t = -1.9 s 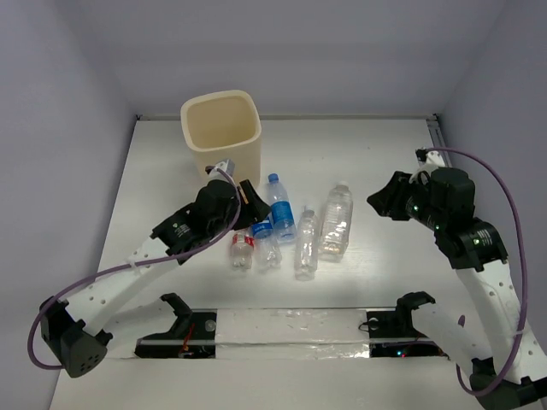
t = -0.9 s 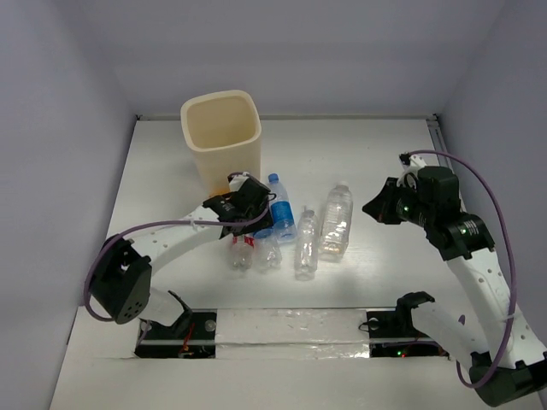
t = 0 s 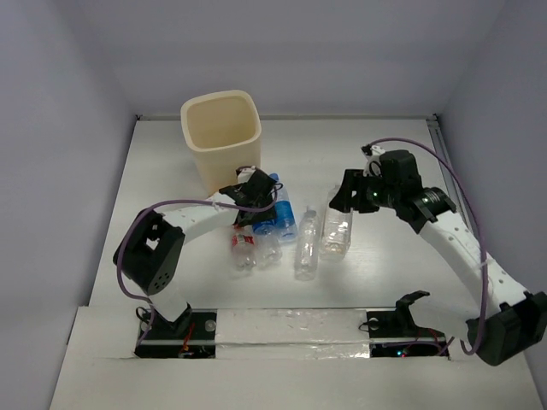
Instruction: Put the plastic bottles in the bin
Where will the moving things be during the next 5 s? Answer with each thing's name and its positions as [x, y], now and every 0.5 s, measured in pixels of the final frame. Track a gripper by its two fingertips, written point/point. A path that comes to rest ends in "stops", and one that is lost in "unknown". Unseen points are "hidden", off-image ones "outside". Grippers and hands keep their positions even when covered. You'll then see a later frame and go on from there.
blue-label bottle with white cap: [265, 235] [263, 222] [246, 143] [198, 92] hidden hidden hidden [214, 158] stops
blue-label bottle with blue cap: [283, 209] [280, 208] [280, 208] [281, 201] [283, 172] [279, 96] [250, 91] [236, 131] [235, 141] stops
slim clear bottle: [308, 243] [303, 243] [303, 243] [303, 242] [303, 240] [304, 239] [304, 239] [304, 239] [304, 239] [303, 238] [301, 231]
robot's left gripper: [252, 220]/[269, 216] [250, 209]/[267, 204] [224, 132]/[243, 124] [174, 80]/[194, 68] [175, 78]/[194, 68] [183, 98]/[212, 85] [207, 139]/[215, 136] [256, 198]/[269, 197] [300, 210]/[321, 215] [301, 220]/[321, 228] [301, 219]/[314, 224]
robot's right gripper: [329, 204]/[345, 204] [295, 187]/[316, 186] [274, 197]/[296, 197] [271, 198]/[283, 200] [278, 164]/[290, 166] [280, 81]/[293, 84] [244, 82]/[257, 85] [240, 92]/[260, 91] [343, 154]/[346, 155] [347, 190]/[370, 194] [339, 197]/[367, 203]

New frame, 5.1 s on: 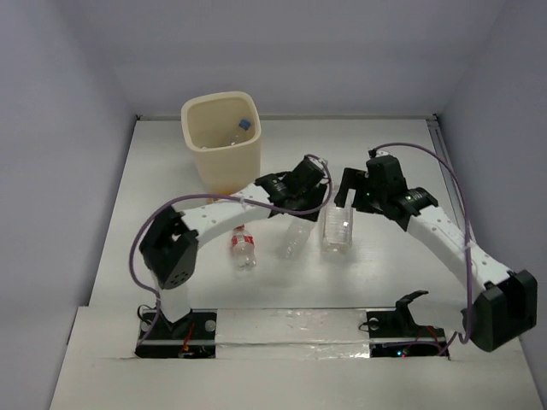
slim clear bottle: [301, 229] [259, 120] [210, 70] [221, 113] [234, 133] [234, 133] hidden [242, 134] stops
large clear bottle: [338, 219] [338, 218] [341, 220] [332, 171] [295, 67] [229, 87] [217, 123] stops
red-label bottle with red cap: [243, 246] [243, 246] [243, 246] [243, 246] [243, 246] [243, 246] [243, 246] [243, 246] [243, 246] [244, 242] [234, 165]
robot's left gripper: [301, 210]/[315, 214] [238, 89]/[256, 86] [194, 55]/[211, 48] [197, 85]/[214, 81] [192, 92]/[225, 81] [176, 159]/[200, 146] [201, 225]/[225, 211] [224, 244]/[250, 234] [231, 247]/[259, 240] [241, 251]/[253, 248] [232, 184]/[246, 179]
robot's right gripper: [337, 199]/[364, 204] [330, 205]/[357, 206] [328, 213]/[352, 214] [317, 163]/[341, 167] [282, 53]/[302, 60] [216, 78]/[240, 79] [204, 118]/[230, 112] [219, 67]/[246, 61] [264, 168]/[282, 161] [271, 203]/[286, 203] [252, 203]/[267, 214]

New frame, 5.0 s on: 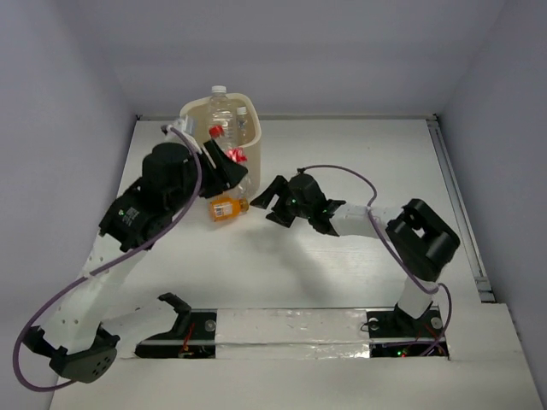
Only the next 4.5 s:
red-label bottle with red cap: [233, 160] [202, 94] [187, 91] hidden hidden [202, 122] stops
small orange bottle: [227, 208] [227, 206] [228, 206] [232, 206] [243, 207] [250, 168] [239, 92] [243, 112] [244, 119] [244, 119]
robot's left gripper: [231, 174]/[245, 169] [198, 109]/[213, 100] [183, 104]/[198, 95] [187, 124]/[202, 117] [187, 126]/[212, 117] [177, 123]/[209, 110] [176, 129]/[203, 116] [172, 149]/[201, 135] [172, 154]/[204, 139] [156, 138]/[189, 123]
robot's right gripper: [252, 202]/[266, 215] [226, 191]/[238, 211] [218, 194]/[229, 216] [223, 199]/[232, 216] [237, 206]/[247, 220] [247, 167]/[262, 176] [223, 92]/[245, 94] [234, 125]/[261, 117] [242, 103]/[275, 97] [350, 112]/[350, 112]

